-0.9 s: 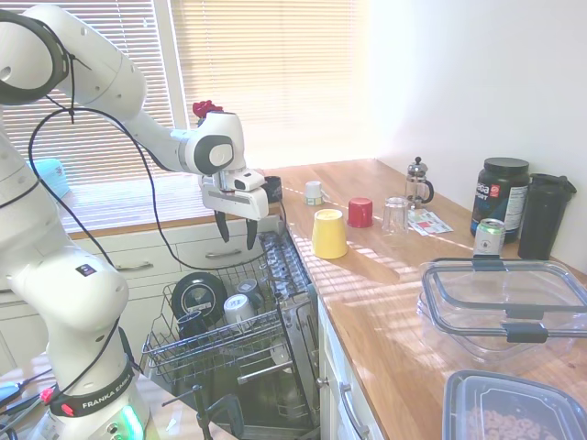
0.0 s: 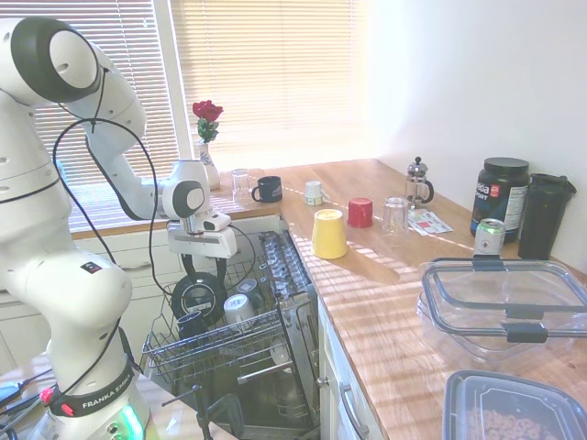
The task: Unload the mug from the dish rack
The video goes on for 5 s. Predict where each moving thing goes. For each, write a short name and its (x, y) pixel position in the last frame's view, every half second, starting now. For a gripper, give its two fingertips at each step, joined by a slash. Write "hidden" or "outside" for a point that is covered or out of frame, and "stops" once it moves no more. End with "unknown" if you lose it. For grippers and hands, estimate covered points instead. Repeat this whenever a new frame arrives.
dark mug: (192, 327) (192, 327) (192, 327) (192, 327) (192, 327) (192, 327) (192, 327) (193, 327) (201, 324) (202, 318) (205, 309)
gripper: (223, 285)/(199, 281) (196, 302)/(172, 302) (196, 320)/(171, 321) (194, 328)/(169, 330) (200, 336)/(175, 339) (203, 345)/(179, 348) (200, 345)/(181, 347) (193, 345)/(183, 346) (199, 341)/(195, 341) (197, 326)/(195, 326) (199, 319)/(197, 319)

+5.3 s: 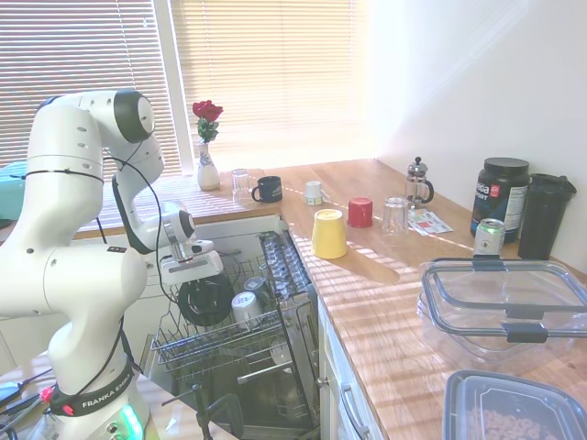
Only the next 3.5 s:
dark mug: (208, 300) (223, 277) (236, 250) (249, 222) (276, 205) (296, 202) (309, 206) (310, 211)
gripper: (204, 306)/(203, 306) (217, 282)/(215, 282) (225, 260)/(224, 260) (241, 222)/(239, 223) (271, 203)/(269, 203) (293, 204)/(291, 204) (305, 208)/(303, 208) (308, 221)/(307, 221)

